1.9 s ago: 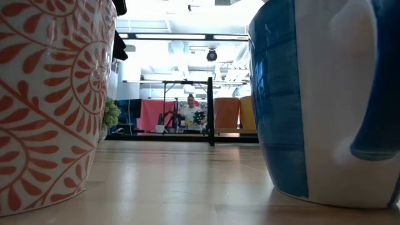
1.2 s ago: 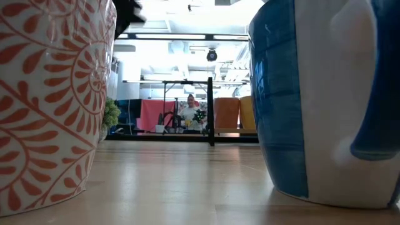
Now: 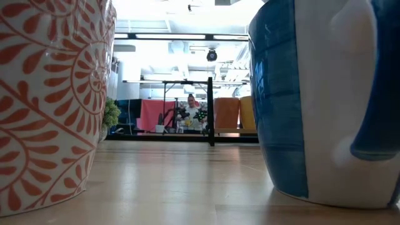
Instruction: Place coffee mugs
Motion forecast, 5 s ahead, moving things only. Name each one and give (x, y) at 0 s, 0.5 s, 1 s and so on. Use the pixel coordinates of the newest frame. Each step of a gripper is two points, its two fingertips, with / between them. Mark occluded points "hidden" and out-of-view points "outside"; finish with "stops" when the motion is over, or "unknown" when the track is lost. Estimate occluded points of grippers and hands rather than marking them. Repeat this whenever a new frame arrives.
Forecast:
green patterned mug: hidden hidden hidden hidden hidden hidden hidden hidden hidden (163, 30) (186, 41)
robot's left gripper: outside outside outside outside outside outside outside outside outside (145, 43)/(145, 43) (205, 56)/(205, 56)
robot's right gripper: outside/(287, 9) outside outside outside outside/(301, 14) (311, 2)/(303, 18) (311, 1)/(303, 18) outside/(304, 16) (314, 1)/(304, 17) outside/(307, 8) outside

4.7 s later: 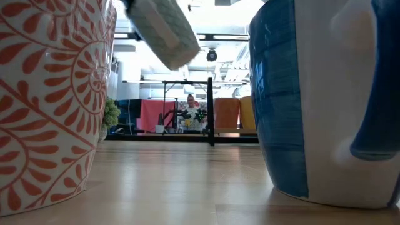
green patterned mug: (163, 30) (202, 49) (232, 67) (231, 80) (230, 94) (231, 101) (231, 104) (233, 103) (241, 98) (233, 97) (234, 99)
robot's left gripper: (169, 47)/(169, 47) (214, 63)/(214, 63) (232, 74)/(232, 74) (234, 93)/(234, 93) (228, 94)/(228, 94) (231, 105)/(231, 105) (231, 102)/(231, 102) (229, 102)/(229, 102) (242, 100)/(242, 100) (231, 102)/(231, 102) (232, 105)/(232, 105)
robot's right gripper: outside outside outside outside outside/(334, 1) outside outside outside outside outside/(330, 10) outside/(329, 11)

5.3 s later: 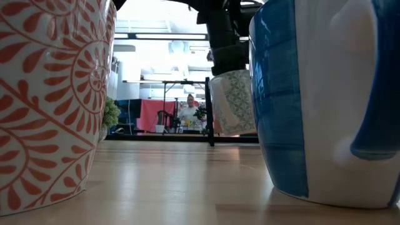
green patterned mug: (236, 103) (237, 103) (238, 103) (238, 105) (238, 105) (231, 112) (234, 120) stops
robot's left gripper: (234, 109)/(234, 109) (236, 110)/(236, 110) (236, 110)/(236, 110) (234, 110)/(234, 110) (234, 110)/(234, 110) (227, 116)/(227, 116) (230, 122)/(230, 122) (228, 115)/(229, 114) (220, 96)/(221, 95) (195, 52)/(195, 48) (154, 36)/(152, 30)
robot's right gripper: outside/(329, 11) (323, 33)/(317, 44) (294, 59)/(294, 68) (277, 64)/(281, 69) (256, 57)/(262, 61) (259, 64)/(265, 67) (260, 64)/(265, 67) (261, 64)/(266, 67) (262, 64)/(266, 67) (257, 61)/(260, 64) (235, 63)/(239, 66)

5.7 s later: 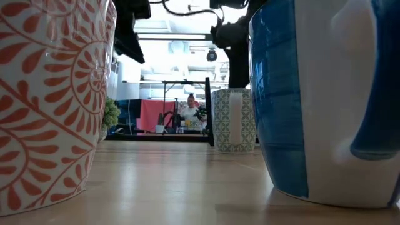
green patterned mug: (234, 121) (234, 121) (235, 120) (236, 107) (237, 100) (233, 102) (232, 106) (232, 107) stops
robot's right gripper: (230, 101)/(235, 102) (229, 119)/(236, 120) (233, 127)/(233, 127) (237, 97)/(237, 97) (242, 99)/(242, 99) (235, 102)/(235, 102) (235, 108)/(235, 108) (235, 108)/(236, 108) (232, 107)/(234, 107) (228, 85)/(230, 86) (237, 42)/(239, 44)

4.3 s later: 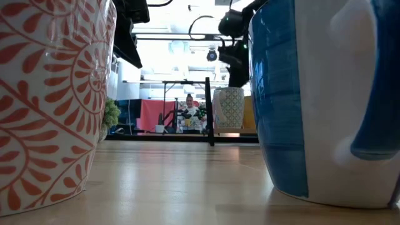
white mug with red floral pattern: (34, 92) (34, 92) (34, 92) (34, 92) (34, 92) (34, 92) (34, 92) (37, 92) (38, 92) (43, 93) (81, 92)
robot's left gripper: (142, 68)/(140, 63) (140, 68)/(139, 64) (139, 64)/(137, 58) (121, 25)/(114, 9) (91, 12)/outside outside outside outside outside outside outside
robot's right gripper: (230, 100)/(232, 100) (232, 59)/(234, 60) (258, 19)/(259, 20) (284, 12)/(284, 14) (286, 19)/(285, 22) (293, 30)/(292, 32) (293, 30)/(292, 32) (296, 28)/(294, 30) stops

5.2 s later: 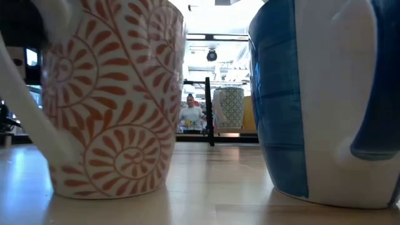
white mug with red floral pattern: (104, 91) (117, 92) (153, 99) (191, 104) (220, 99) (230, 86) (233, 70) (231, 69) hidden hidden hidden
robot's left gripper: (8, 40)/outside (36, 62)/(29, 16) (105, 74)/(106, 55) (163, 90)/(166, 81) (207, 80)/(210, 74) (224, 63)/(226, 58) (239, 48)/(239, 46) (253, 46)/(253, 46) (293, 39)/(293, 38) (301, 52)/(301, 52) (325, 59)/(325, 59)
robot's right gripper: (296, 26)/(295, 28) (297, 25)/(295, 28) (297, 25)/(295, 28) (299, 23)/(297, 26) (300, 23)/(298, 26) (300, 23)/(299, 26) (299, 14)/(298, 16) (302, 4)/(301, 7) (299, 3)/(298, 5) (299, 2)/(298, 4) outside/(297, 2)

